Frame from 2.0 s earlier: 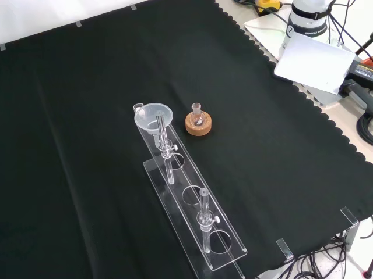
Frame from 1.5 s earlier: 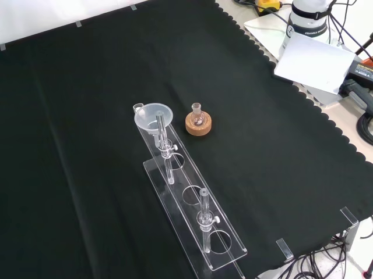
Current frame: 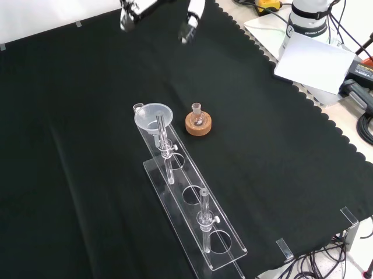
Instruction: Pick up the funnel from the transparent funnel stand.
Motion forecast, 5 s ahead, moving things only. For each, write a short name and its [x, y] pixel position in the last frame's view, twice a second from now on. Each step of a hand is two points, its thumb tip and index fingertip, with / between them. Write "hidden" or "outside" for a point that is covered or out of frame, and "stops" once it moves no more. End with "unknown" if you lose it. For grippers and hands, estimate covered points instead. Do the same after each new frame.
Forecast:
white five-fingered robot hand: [184, 42]/[126, 30] [189, 60]/[124, 50] [189, 88]/[121, 85] [191, 99]/[123, 99] [193, 101]/[124, 101] [192, 106]/[124, 110] [192, 110]/[129, 120] [194, 115]/[132, 125] [191, 118]/[130, 129] [188, 121]/[129, 133] [185, 123]/[127, 135]

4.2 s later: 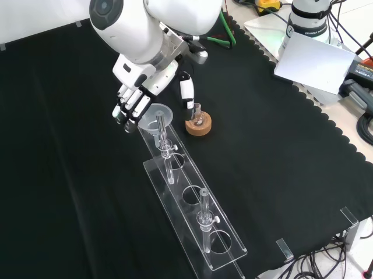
white five-fingered robot hand: [189, 119]/[129, 131] [187, 122]/[128, 134] [183, 123]/[125, 135] [180, 124]/[124, 136] [179, 122]/[131, 130] [176, 114]/[141, 115] [176, 108]/[142, 108] [179, 110]/[126, 115] [178, 116]/[121, 125] [181, 116]/[129, 128] [183, 116]/[130, 129]

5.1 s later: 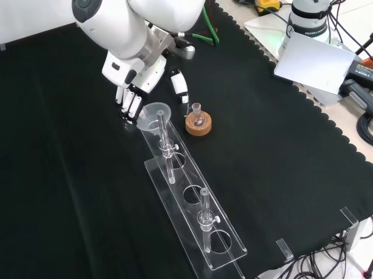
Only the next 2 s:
translucent plastic funnel: [153, 120] [154, 119] [156, 116] [157, 110] [159, 107]
white five-fingered robot hand: [184, 116]/[130, 130] [184, 118]/[130, 133] [185, 117]/[132, 129] [185, 114]/[136, 122] [185, 113]/[139, 118]

